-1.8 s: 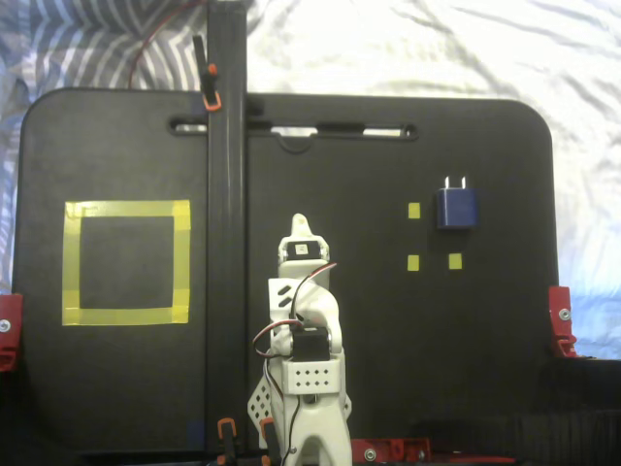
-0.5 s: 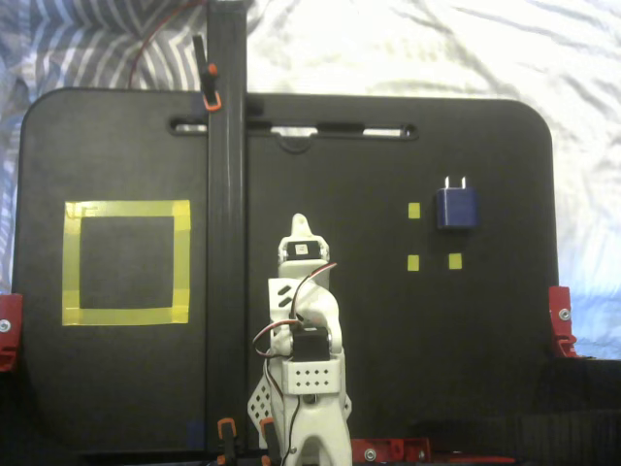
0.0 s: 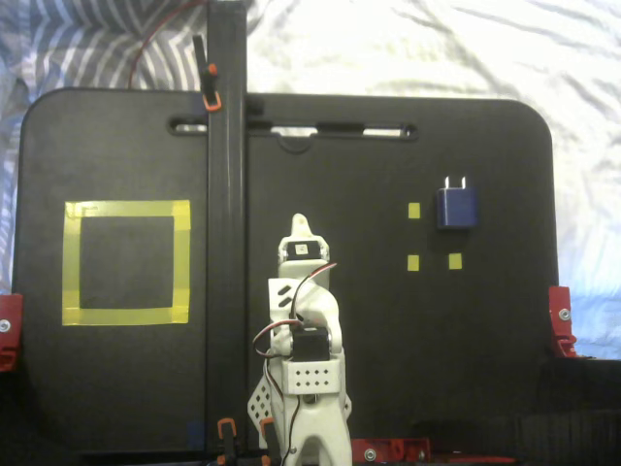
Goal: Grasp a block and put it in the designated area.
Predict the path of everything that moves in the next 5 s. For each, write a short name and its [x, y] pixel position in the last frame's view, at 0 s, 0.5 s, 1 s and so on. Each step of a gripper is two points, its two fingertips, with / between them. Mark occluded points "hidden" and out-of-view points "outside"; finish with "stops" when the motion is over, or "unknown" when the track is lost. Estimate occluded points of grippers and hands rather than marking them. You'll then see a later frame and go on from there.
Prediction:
white robot gripper: [299, 215]/[299, 219] [299, 215]/[299, 219] [297, 216]/[297, 220] [299, 214]/[299, 218] [335, 197]/[337, 201] [371, 180]/[375, 183] [407, 163]/[412, 165] [433, 181]/[439, 182] [460, 199]/[467, 200] [471, 208]/[478, 209] [467, 210]/[480, 212]

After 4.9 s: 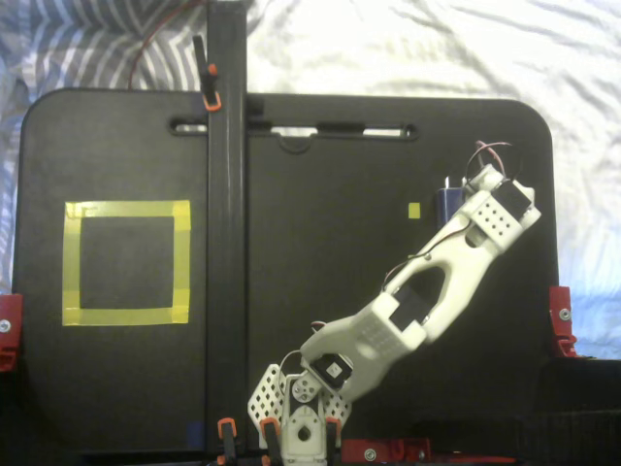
blue plug charger: [456, 207] [456, 207] [456, 207] [460, 206] [466, 205] [455, 196] hidden hidden [243, 188] hidden hidden
white robot gripper: [473, 211]/[479, 212] [447, 209]/[480, 212] [426, 207]/[481, 213] [431, 206]/[482, 212] [441, 205]/[481, 209] [428, 196]/[469, 200] [388, 175]/[431, 183] [325, 159]/[367, 166] [233, 184]/[276, 178] [174, 226]/[211, 207] [123, 270]/[152, 240]

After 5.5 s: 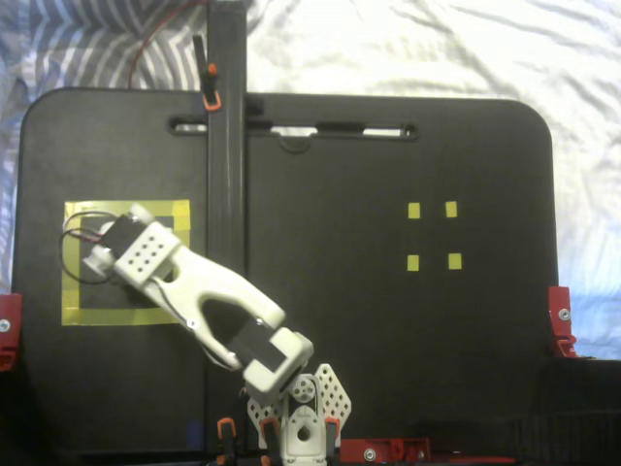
white robot gripper: [114, 279]/[141, 247] [115, 274]/[143, 243] [111, 272]/[145, 245] [106, 269]/[147, 247] [101, 267]/[149, 249] [95, 255]/[146, 245] [88, 243]/[142, 241] [129, 221]/[142, 218] [192, 155]/[198, 156] [274, 109]/[277, 113] [333, 103]/[333, 109]

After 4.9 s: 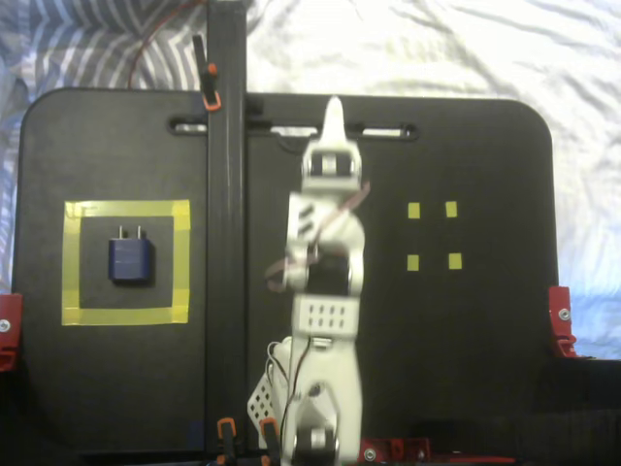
white robot gripper: [335, 97]/[335, 103] [324, 129]/[324, 135] [313, 161]/[313, 166] [304, 183]/[304, 188] [300, 208]/[300, 213] [301, 215]/[301, 219] [304, 215]/[304, 219] stops

